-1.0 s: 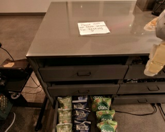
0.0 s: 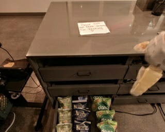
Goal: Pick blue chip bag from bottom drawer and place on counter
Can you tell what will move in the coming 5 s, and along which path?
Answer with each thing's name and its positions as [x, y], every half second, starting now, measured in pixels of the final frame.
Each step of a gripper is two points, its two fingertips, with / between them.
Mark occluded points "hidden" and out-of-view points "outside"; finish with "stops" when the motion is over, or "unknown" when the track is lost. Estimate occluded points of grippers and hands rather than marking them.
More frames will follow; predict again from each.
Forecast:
robot gripper: [134, 48]/[132, 94] [119, 67]/[116, 109] [106, 83]/[103, 120] [106, 85]/[103, 122] [100, 89]/[99, 123] [95, 93]/[95, 124] [94, 96]/[93, 125] [94, 98]/[93, 126] [93, 101]/[92, 128] [91, 105]/[90, 130] [90, 108]/[89, 131]

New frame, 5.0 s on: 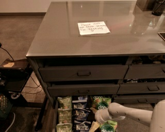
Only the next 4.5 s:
blue Kettle chip bag: [82, 128] [82, 128] [82, 128] [82, 128] [82, 128] [82, 129] [82, 129] [82, 130] [83, 129] [82, 125]
robot gripper: [90, 108]/[89, 131] [90, 109]/[89, 131] [90, 111]/[89, 131] [89, 113]/[88, 131] [89, 116]/[88, 129] [88, 119]/[87, 127] [87, 121]/[87, 126] [87, 122]/[87, 124] [87, 120]/[88, 123] [88, 117]/[89, 119]

